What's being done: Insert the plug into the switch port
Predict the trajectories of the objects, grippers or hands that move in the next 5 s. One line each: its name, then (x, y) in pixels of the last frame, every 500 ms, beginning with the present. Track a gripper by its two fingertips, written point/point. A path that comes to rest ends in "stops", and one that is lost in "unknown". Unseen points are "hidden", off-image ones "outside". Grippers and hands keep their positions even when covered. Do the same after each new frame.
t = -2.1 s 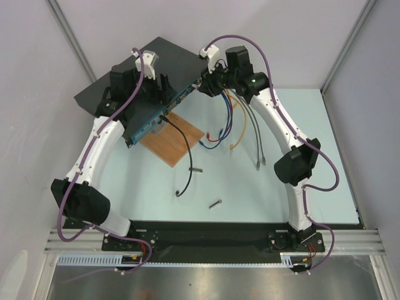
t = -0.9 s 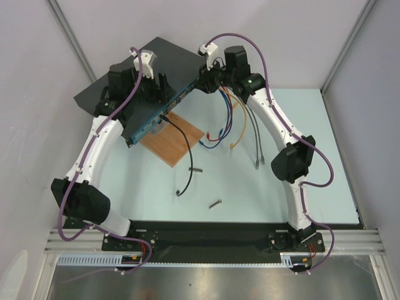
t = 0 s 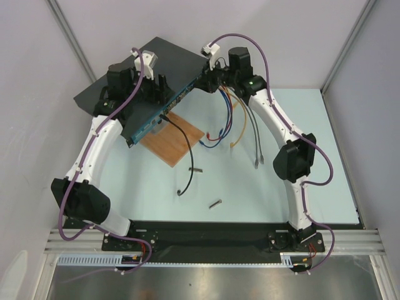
silver transceiver plug: (215, 204) (215, 204) (215, 204) (215, 204) (215, 203) (215, 192) (224, 137) (213, 135) (212, 130) (214, 129) (211, 120)
robot's left gripper: (159, 87)/(174, 92) (160, 87)/(175, 94) (165, 86)/(179, 95) (164, 98)/(177, 110) (162, 105)/(176, 117) (162, 105)/(175, 117) (178, 91)/(188, 113) (207, 116)/(204, 138) (209, 126)/(205, 140) (208, 129)/(208, 131) (208, 122)/(208, 124)
robot's right gripper: (193, 85)/(193, 84) (202, 99)/(208, 90) (227, 177)/(226, 162) (223, 202)/(220, 189) (220, 209)/(216, 200) (215, 201)/(215, 201) (223, 129)/(223, 129) (211, 133)/(211, 133) (210, 130)/(210, 130) (211, 133)/(210, 128) (231, 111)/(239, 93)

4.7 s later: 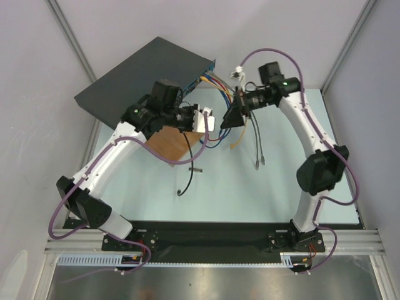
silver transceiver plug: (212, 124) (210, 118) (211, 120) (212, 120) (212, 116) (207, 93) (200, 82) stops
robot's left gripper: (208, 122)/(208, 124) (208, 117)/(208, 118) (210, 122)/(210, 123) (211, 122)/(211, 124) (211, 120)/(212, 124) (181, 79)/(191, 89) (164, 75)/(178, 82) (166, 79)/(180, 84) stops
robot's right gripper: (221, 127)/(223, 119) (231, 111)/(237, 87) (220, 126)/(220, 113) (217, 126)/(217, 115) (215, 120)/(215, 120) (213, 93)/(213, 93) (206, 85)/(206, 85) stops

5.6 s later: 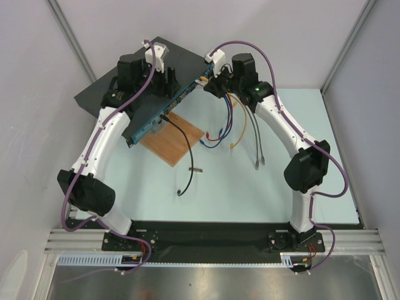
robot's right gripper: (206, 87)/(206, 87) (205, 90)/(205, 90) (204, 88)/(204, 88) (204, 89)/(204, 88) (204, 87)/(204, 87) (201, 86)/(202, 86) (196, 85)/(197, 83) (203, 88)/(206, 83) (202, 83)/(204, 81) (198, 83)/(199, 82) (196, 82)/(197, 80)

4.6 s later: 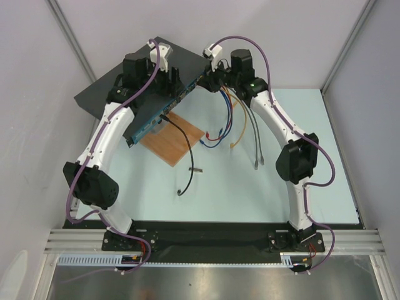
silver transceiver plug: (196, 169) (196, 169) (196, 169) (196, 169) (196, 169) (196, 170) (209, 170) (221, 142) (215, 100) (207, 86) (206, 86)
black cable: (189, 152) (189, 152) (189, 152) (189, 152) (165, 147) (157, 150) (171, 151) (185, 156) stops
robot's left gripper: (171, 82)/(184, 87) (171, 81)/(184, 86) (172, 79)/(186, 86) (165, 71)/(180, 80) (157, 84)/(172, 93) (155, 88)/(171, 96) (161, 85)/(175, 93) (172, 72)/(185, 82) (190, 94)/(203, 107) (198, 87)/(212, 98) (199, 83)/(213, 93)
robot's right gripper: (197, 83)/(199, 81) (195, 82)/(196, 80) (204, 107)/(209, 98) (199, 162)/(200, 154) (190, 171)/(191, 165) (192, 173)/(193, 168) (207, 170)/(207, 169) (221, 136)/(221, 136) (218, 84)/(218, 84) (206, 78)/(206, 78) (205, 79)/(205, 79)

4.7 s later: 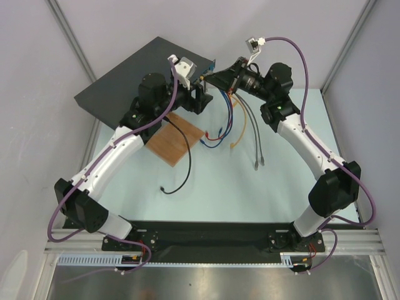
silver transceiver plug: (205, 86) (207, 86) (205, 96) (205, 113) (207, 123) (207, 121) (207, 120) (208, 119) (209, 118) (209, 110) (209, 84)
robot's left gripper: (198, 87)/(212, 96) (205, 80)/(212, 86) (203, 91)/(203, 92) (206, 122)/(206, 122) (207, 120)/(207, 121) (207, 118)/(207, 119) (207, 118)/(207, 119) (208, 119)/(208, 120) (209, 118)/(209, 119) (204, 99)/(209, 114) (161, 63)/(179, 74)
robot's right gripper: (205, 77)/(205, 77) (206, 79)/(206, 79) (215, 91)/(221, 87) (212, 125)/(216, 115) (210, 128)/(213, 120) (209, 125)/(210, 122) (208, 121)/(209, 117) (207, 123)/(210, 114) (209, 121)/(211, 117) (216, 109)/(217, 109) (216, 85)/(216, 84)

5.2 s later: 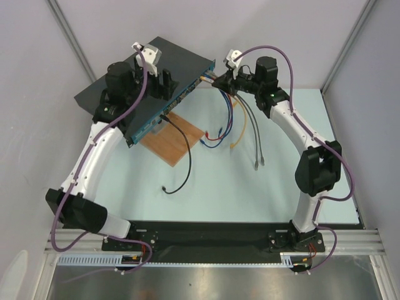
robot's left gripper: (161, 74)/(178, 82) (162, 82)/(177, 87) (164, 80)/(179, 85) (165, 80)/(179, 85) (165, 81)/(179, 85) (165, 81)/(179, 86) (165, 79)/(180, 84) stops
robot's right gripper: (213, 82)/(214, 82) (207, 82)/(208, 82) (206, 82)/(206, 81) (205, 84)/(205, 84) (205, 82)/(205, 82) (205, 82)/(205, 82) (205, 83)/(205, 83) (205, 84)/(205, 84) (205, 84)/(205, 83) (205, 84)/(205, 83) (205, 87)/(205, 87)

